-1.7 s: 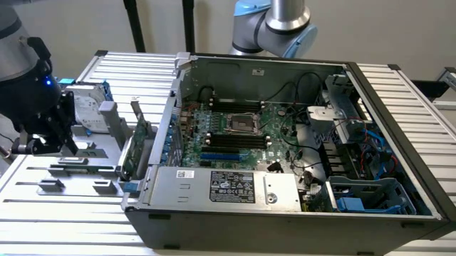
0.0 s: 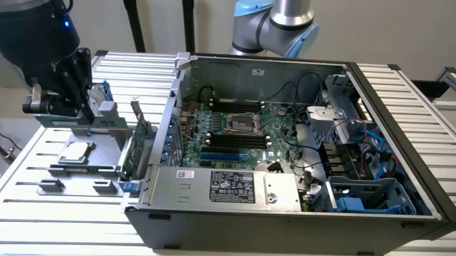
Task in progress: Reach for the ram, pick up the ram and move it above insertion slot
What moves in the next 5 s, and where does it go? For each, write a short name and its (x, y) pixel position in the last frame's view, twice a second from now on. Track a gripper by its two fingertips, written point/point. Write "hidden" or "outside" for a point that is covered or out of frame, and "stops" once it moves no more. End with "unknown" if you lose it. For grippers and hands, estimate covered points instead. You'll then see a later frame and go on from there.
green RAM module: (81, 122) (92, 116) (106, 113) (122, 112) (137, 112) (152, 112) (165, 108) (176, 103) (186, 98) (197, 95) (208, 94)
gripper: (88, 121)/(88, 123) (100, 114)/(99, 115) (114, 110)/(113, 112) (129, 110)/(129, 112) (145, 110)/(144, 112) (160, 110)/(160, 111) (174, 107)/(174, 108) (183, 101)/(183, 103) (192, 97)/(192, 98) (202, 93)/(202, 94) (213, 91)/(213, 92)

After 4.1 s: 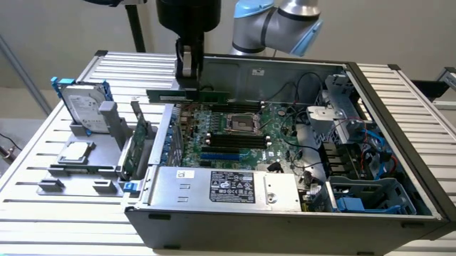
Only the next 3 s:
green RAM module: (188, 97) (199, 95) (210, 93) (221, 91) (230, 93) (233, 94) (235, 94)
gripper: (194, 96)/(194, 97) (204, 92)/(204, 94) (215, 90)/(215, 92) (226, 90)/(226, 91) (235, 92)/(235, 93) (239, 93)/(239, 95) (241, 94)/(241, 95)

